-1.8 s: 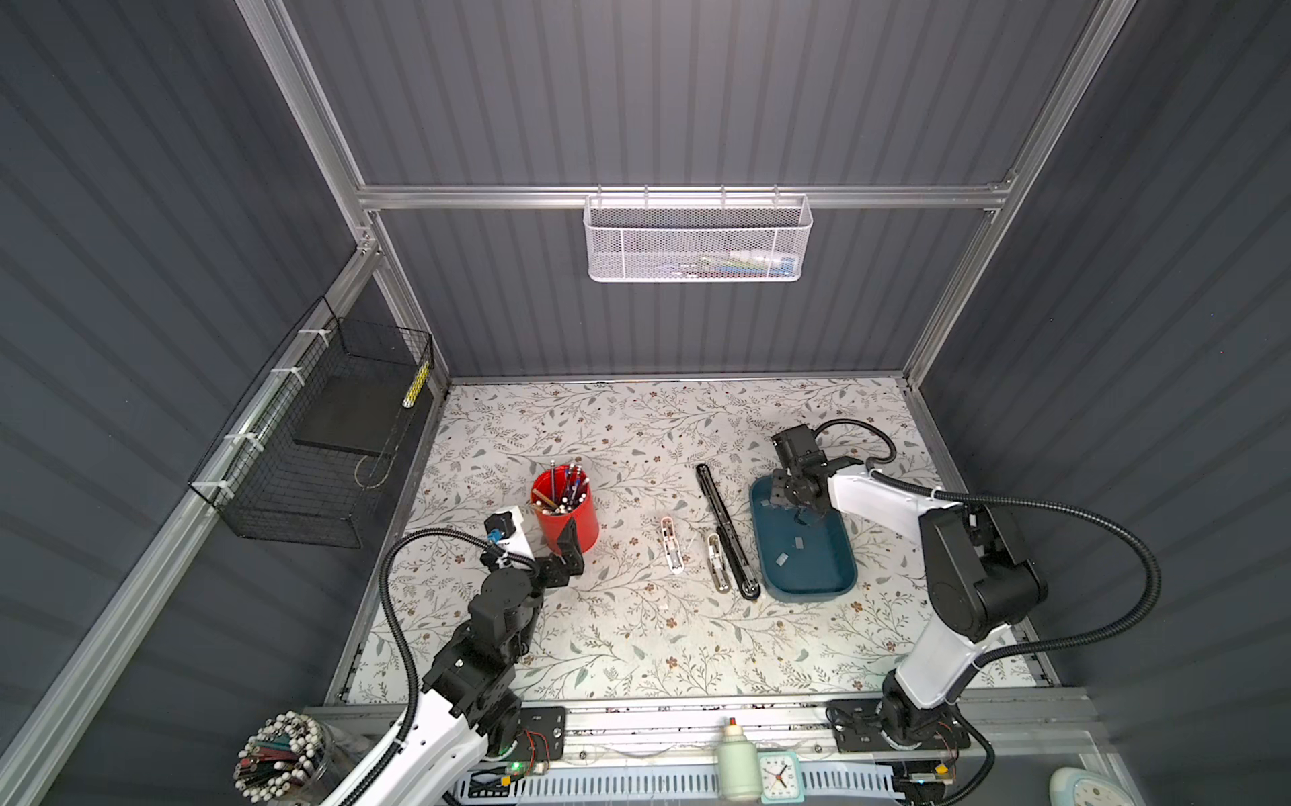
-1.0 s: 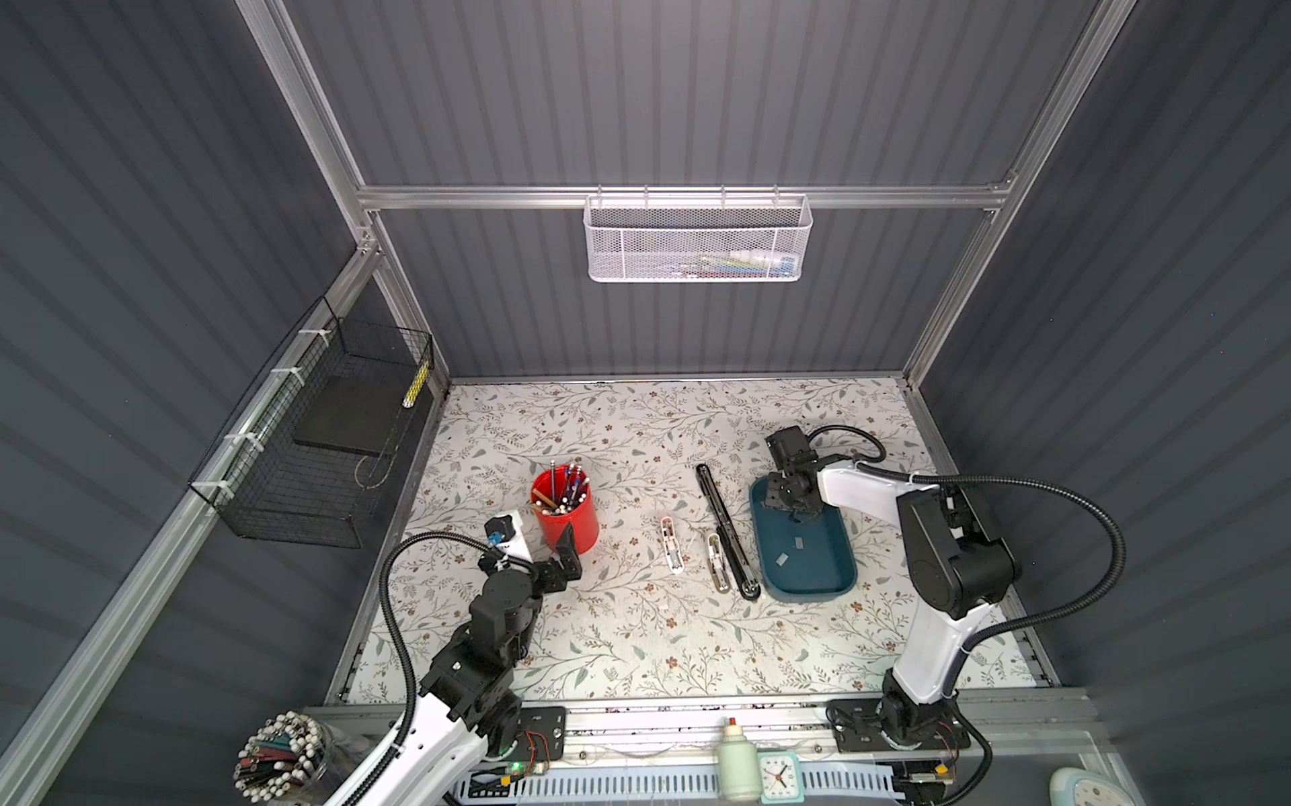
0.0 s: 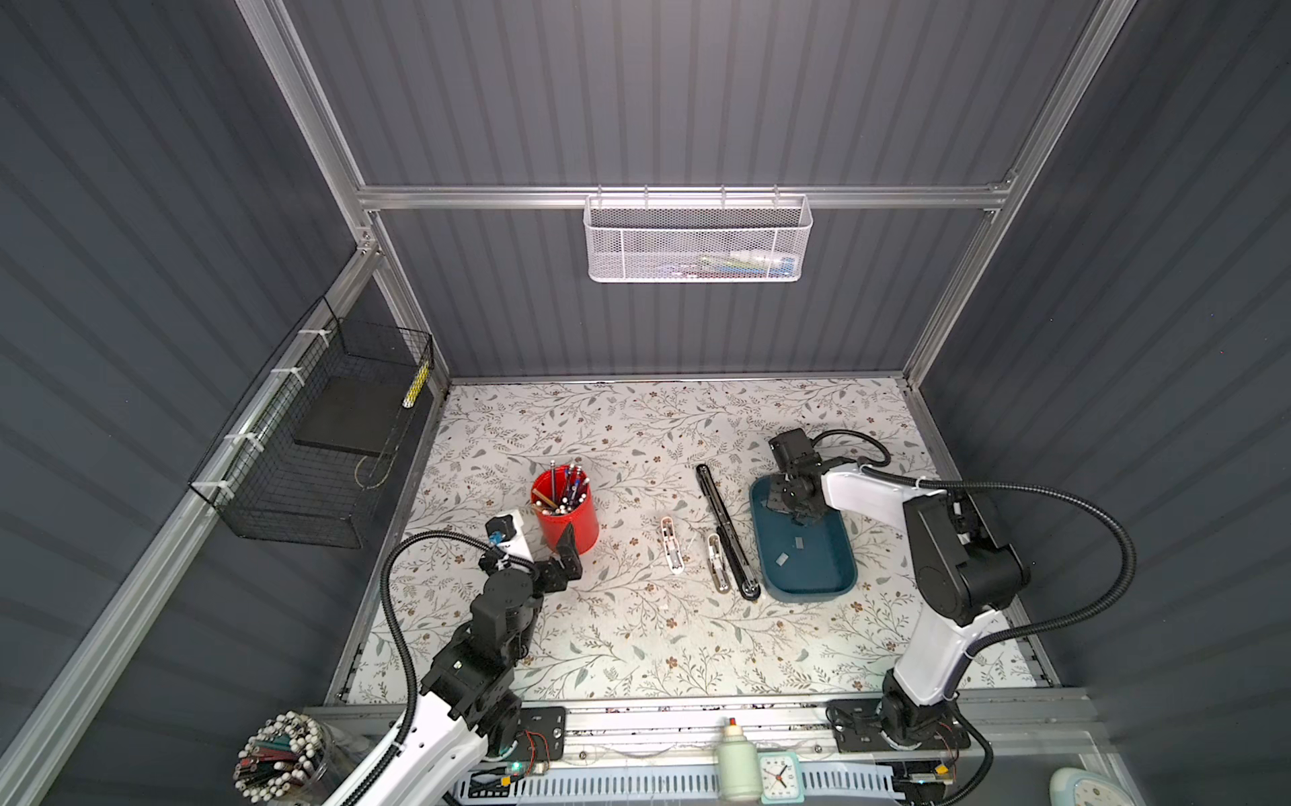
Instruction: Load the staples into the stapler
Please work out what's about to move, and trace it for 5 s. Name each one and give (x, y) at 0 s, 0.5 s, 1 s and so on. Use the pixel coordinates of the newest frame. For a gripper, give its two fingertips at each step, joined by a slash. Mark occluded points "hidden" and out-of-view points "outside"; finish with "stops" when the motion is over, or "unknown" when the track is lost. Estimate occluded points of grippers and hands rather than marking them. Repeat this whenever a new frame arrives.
robot's left gripper: (517, 534)/(570, 527) (522, 551)/(575, 539) (554, 560)/(603, 556) (570, 561)/(617, 561) stops
robot's right gripper: (785, 502)/(790, 503) (787, 507)/(792, 508) (762, 525)/(767, 525) (707, 553)/(712, 551) (697, 553)/(702, 551) (715, 567)/(720, 565) (712, 567)/(717, 565) (707, 552)/(712, 550) stops

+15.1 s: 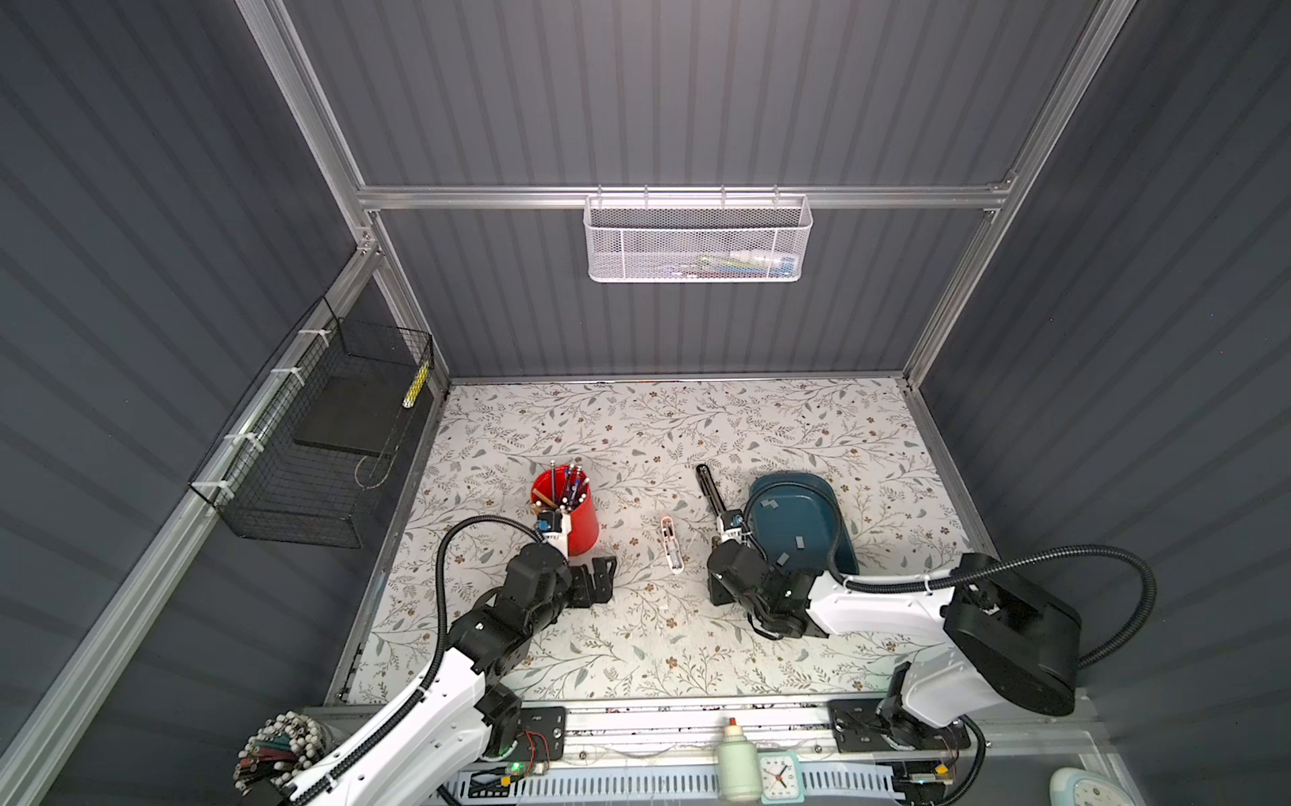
robot's left gripper: (567, 561)/(615, 561) (567, 561)/(615, 561) (567, 561)/(615, 561) (567, 561)/(615, 561) (567, 561)/(615, 561) (567, 561)/(615, 561) (563, 561)/(611, 559) (547, 548)/(596, 544) (541, 516)/(594, 511) (539, 476)/(596, 476) (566, 458)/(620, 473)
robot's right gripper: (715, 564)/(719, 563) (715, 565)/(719, 564) (715, 567)/(720, 567) (716, 571)/(723, 571) (715, 579)/(726, 577) (714, 567)/(731, 565) (758, 542)/(774, 542) (805, 537)/(823, 542) (796, 539)/(815, 543) (776, 516)/(794, 519) (788, 534)/(806, 536)

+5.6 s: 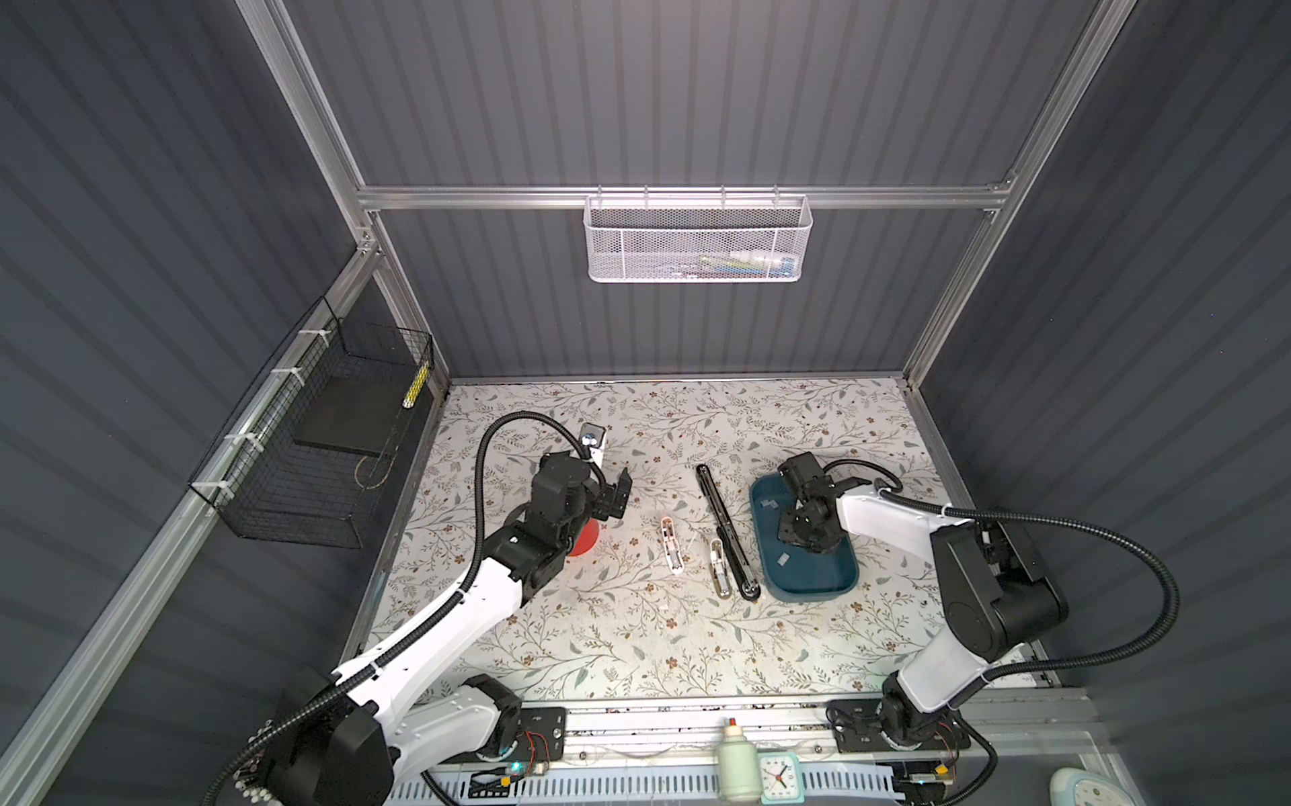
robot's left gripper: (571, 453)/(625, 470) (572, 452)/(625, 468) (562, 448)/(618, 464) (518, 505)/(575, 502) (513, 580)/(562, 558) (531, 576)/(580, 560) (539, 567)/(586, 555) stops
robot's right gripper: (792, 537)/(802, 539) (794, 537)/(799, 538) (797, 524)/(802, 525) (793, 508)/(798, 509) (763, 530)/(769, 529) (706, 530)/(712, 528) (676, 534)/(682, 531) (657, 531)/(662, 528) (663, 530)/(667, 528) (664, 544)/(668, 542) (667, 548)/(671, 547)

